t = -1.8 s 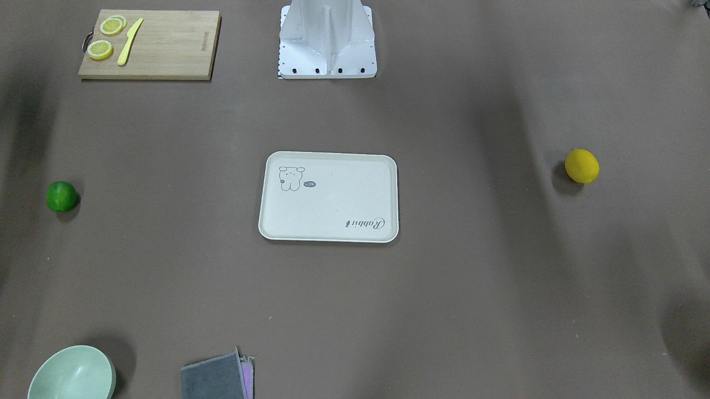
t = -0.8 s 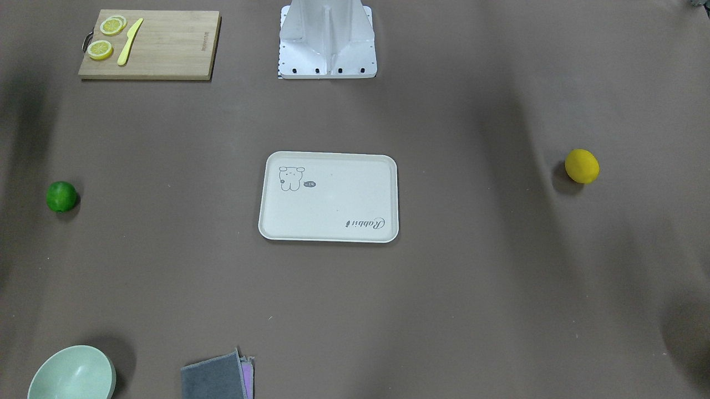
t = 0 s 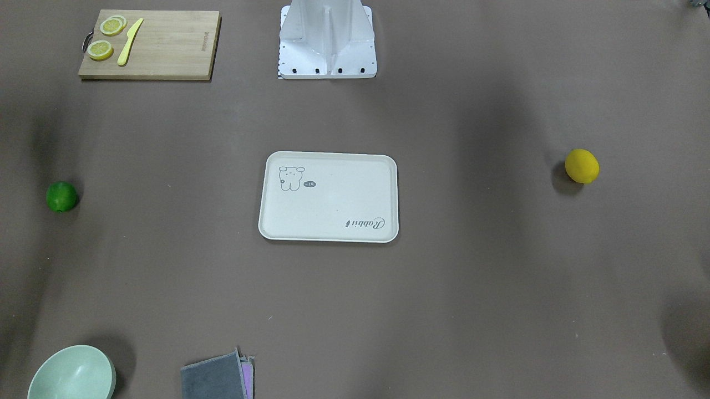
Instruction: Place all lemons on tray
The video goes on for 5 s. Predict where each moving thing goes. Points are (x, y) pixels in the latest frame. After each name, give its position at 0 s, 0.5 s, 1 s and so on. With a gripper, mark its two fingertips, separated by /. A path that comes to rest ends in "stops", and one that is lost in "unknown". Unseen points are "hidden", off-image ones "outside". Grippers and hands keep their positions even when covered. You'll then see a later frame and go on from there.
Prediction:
yellow lemon: (581, 166) (581, 166) (581, 166) (581, 166) (581, 166) (582, 167) (582, 167) (579, 169) (576, 170) (572, 171) (557, 180)
robot's left gripper: outside outside/(677, 152) (662, 164)/(626, 170) (634, 170)/(599, 176) (628, 160)/(595, 164) (605, 161)/(575, 164) (597, 168)/(569, 170) (590, 171)/(568, 172) (578, 166)/(557, 166) (584, 172)/(559, 173) (569, 185)/(541, 188)
robot's right gripper: outside (8, 197)/outside (38, 218)/outside (58, 220)/(16, 220) (60, 215)/(19, 215) (75, 210)/(34, 211) (78, 205)/(39, 206) (86, 200)/(49, 202) (86, 196)/(53, 197) (81, 194)/(58, 195) (77, 200)/(54, 202)

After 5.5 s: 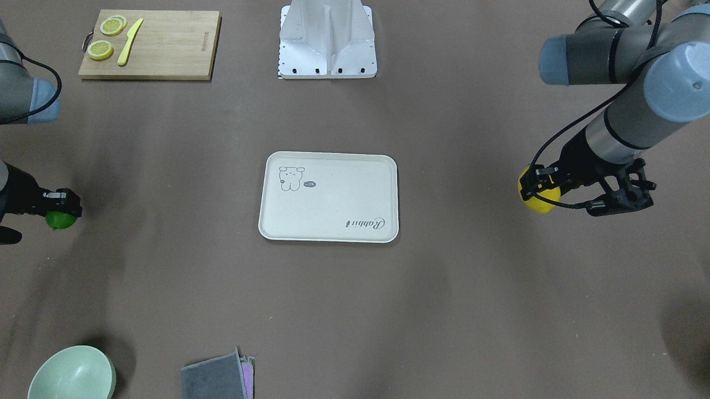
yellow lemon: (539, 190) (493, 186) (451, 183) (416, 178) (382, 174) (373, 177) stops
green lime: (61, 212) (107, 219) (155, 219) (207, 202) (258, 186) (280, 190) (285, 196) (288, 200) stops
robot's left gripper: (543, 196)/(513, 200) (491, 189)/(462, 193) (450, 180)/(420, 185) (413, 174)/(385, 179) (388, 171)/(362, 176) (384, 181)/(358, 185) (388, 178)/(353, 184) (393, 178)/(357, 185) (437, 190)/(400, 198) (547, 207)/(510, 213) (656, 207)/(617, 209)
robot's right gripper: (85, 216)/(60, 217) (125, 226)/(99, 227) (190, 218)/(165, 217) (243, 203)/(219, 202) (274, 188)/(251, 187) (286, 187)/(263, 187) (298, 200)/(275, 200) (304, 203)/(266, 204) (272, 225)/(228, 225) (181, 246)/(133, 253) (75, 245)/(26, 254)

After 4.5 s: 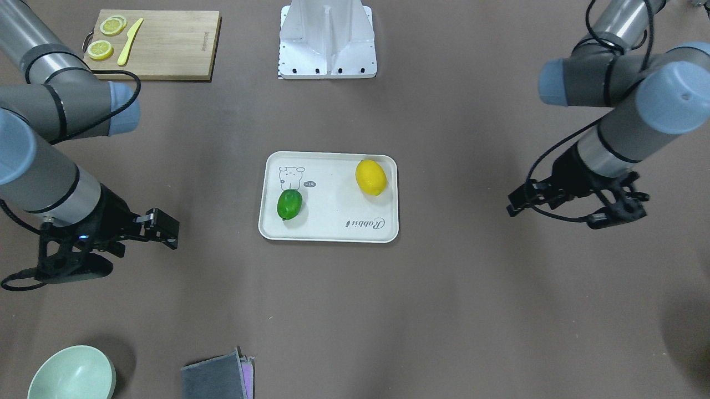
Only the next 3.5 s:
robot's left gripper: (542, 206)/(505, 213) (652, 208)/(613, 210) outside/(687, 170) outside/(709, 132) outside outside outside outside
robot's right gripper: (184, 246)/(137, 252) (80, 245)/(30, 254) outside outside outside outside outside outside

